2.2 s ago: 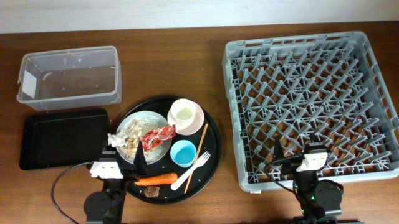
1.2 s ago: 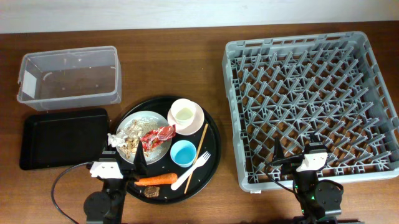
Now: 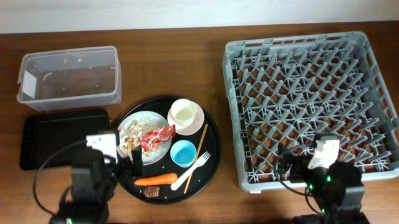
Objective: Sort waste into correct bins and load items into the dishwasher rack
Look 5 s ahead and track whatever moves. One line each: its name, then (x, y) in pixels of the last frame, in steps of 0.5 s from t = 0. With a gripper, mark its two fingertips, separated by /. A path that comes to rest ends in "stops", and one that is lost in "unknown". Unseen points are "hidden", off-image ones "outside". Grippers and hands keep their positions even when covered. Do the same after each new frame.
crumpled white tissue: (117, 139) hidden hidden hidden hidden (104, 93) (104, 93) (104, 94) hidden hidden hidden
red wrapper: (157, 137) (157, 137) (157, 137) (157, 137) (157, 137) (157, 137) (155, 131) (139, 109) (129, 97) (130, 95) (130, 82)
robot's left gripper: (106, 151)/(140, 149) (111, 145)/(140, 138) (125, 142)/(131, 140) (106, 83)/(106, 83) (88, 77)/(113, 71) (141, 132)/(163, 132) (154, 137)/(154, 137) (102, 73)/(102, 73) (117, 111)/(130, 108) (117, 110)/(131, 101) (126, 104)/(126, 104)

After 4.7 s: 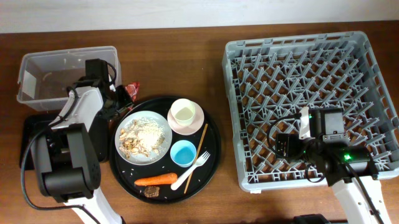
red wrapper: (130, 95) (130, 74) (113, 72) (97, 75) stops
white cup: (183, 112) (183, 112) (183, 112) (186, 112) (200, 110) (215, 109) (226, 110) (252, 114) (308, 117) (364, 119) (375, 121)
robot's left gripper: (121, 110)/(131, 103) (128, 101)/(128, 101) (73, 79)/(90, 70) (157, 105)/(173, 103) (171, 107)/(171, 107) (203, 94)/(203, 94) (223, 108)/(223, 108) (220, 107)/(222, 108) (164, 111)/(166, 111) (145, 113)/(146, 113) (145, 113)/(146, 113)
robot's right gripper: (277, 143)/(309, 145) (277, 143)/(309, 145) (277, 143)/(309, 145) (277, 143)/(309, 145) (277, 145)/(309, 147) (242, 129)/(242, 113) (236, 127)/(235, 109) (235, 123)/(236, 114) (276, 120)/(290, 123) (360, 117)/(376, 129) (372, 115)/(388, 132)

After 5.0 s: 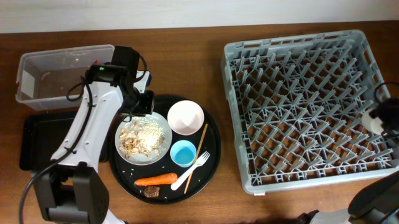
white cup: (375, 121) (370, 121) (370, 121) (369, 121) (366, 119) (365, 119) hidden hidden hidden (370, 118) (370, 118)
blue cup: (183, 153) (183, 153) (183, 153) (183, 153) (183, 153) (183, 153) (183, 153) (184, 143) (194, 101) (220, 99) (226, 103)
robot's left gripper: (145, 113)/(146, 113) (145, 113)/(146, 113) (145, 113)/(146, 113) (145, 112)/(146, 112) (145, 112)/(146, 112) (143, 115)/(147, 115) (159, 141)/(170, 141) (172, 155)/(172, 155) (189, 94)/(189, 94) (212, 99)/(212, 99) (217, 101)/(217, 101)
robot's right gripper: (372, 115)/(388, 132) (368, 105)/(389, 129) (369, 115)/(391, 142) (371, 116)/(392, 142) (358, 102)/(376, 126) (357, 102)/(378, 126) (284, 116)/(314, 120) (284, 118)/(314, 121) (265, 113)/(286, 110) (231, 115)/(229, 95) (229, 113)/(226, 98)

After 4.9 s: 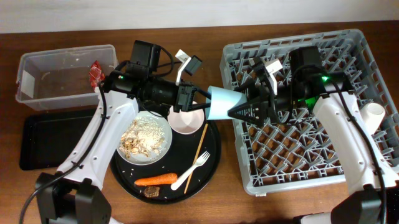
blue cup: (226, 103) (226, 104) (292, 106) (357, 116) (349, 120) (342, 123) (342, 123) (342, 123) hidden hidden hidden
pink bowl: (186, 118) (186, 118) (186, 118) (186, 118) (186, 118) (187, 116) (192, 106) (198, 97) (227, 88) (271, 79) (316, 71)
robot's left gripper: (217, 102)/(217, 102) (216, 98)/(218, 101) (164, 123)/(174, 125) (152, 121)/(162, 123) (152, 121)/(163, 123) (156, 112)/(173, 113) (106, 125)/(122, 120) (102, 126)/(118, 120) stops
robot's right gripper: (229, 113)/(226, 99) (228, 112)/(228, 102) (287, 109)/(302, 110) (351, 111)/(368, 120) (335, 111)/(364, 128) (257, 108)/(286, 109) (193, 113)/(217, 105) (206, 120)/(206, 120) (329, 57)/(329, 57) (350, 64)/(350, 64) (341, 75)/(343, 74)

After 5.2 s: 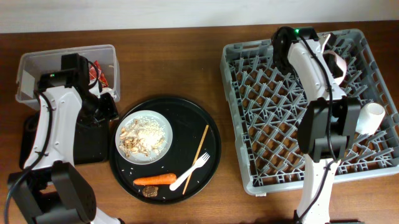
pink bowl: (334, 68) hidden hidden hidden (293, 86) stops
grey plate: (143, 138) (143, 138) (143, 138) (143, 138) (142, 136) (133, 128) (125, 121) (85, 121) (75, 122) (67, 108) (85, 107)
rice and food scraps: (141, 138) (141, 138) (141, 138) (141, 138) (139, 137) (131, 129) (123, 122) (85, 125) (79, 138) (82, 141) (82, 141)
robot's left gripper: (102, 125)/(118, 118) (102, 125)/(118, 118) (102, 125)/(118, 118) (152, 123)/(168, 122) (165, 135)/(180, 134) (173, 136)/(173, 136) (159, 126)/(159, 126) (113, 110)/(113, 110) (90, 105)/(90, 105) (65, 99)/(65, 99) (68, 96)/(68, 96)
robot's right gripper: (339, 75)/(341, 75) (313, 79)/(316, 79) (306, 79)/(343, 87) (271, 108)/(303, 109) (286, 129)/(318, 135) stops

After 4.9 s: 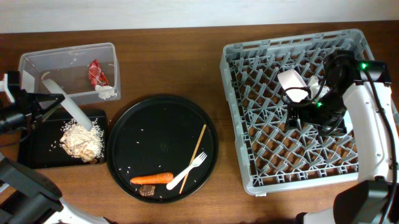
grey plate: (68, 105) (154, 115) (159, 119) (164, 123) (168, 126) hidden hidden (248, 84) stops
robot's left gripper: (65, 96)/(65, 96) (169, 112)/(169, 112) (131, 116)/(156, 114) (75, 128)/(104, 112) stops
robot's right gripper: (286, 128)/(318, 134) (286, 128)/(318, 133) (279, 126)/(309, 133) (177, 121)/(202, 110) (194, 124)/(194, 124) (295, 59)/(295, 59) (280, 75)/(280, 75) (267, 82)/(290, 83) (261, 86)/(261, 86) (252, 100)/(271, 99) (182, 164)/(203, 166)

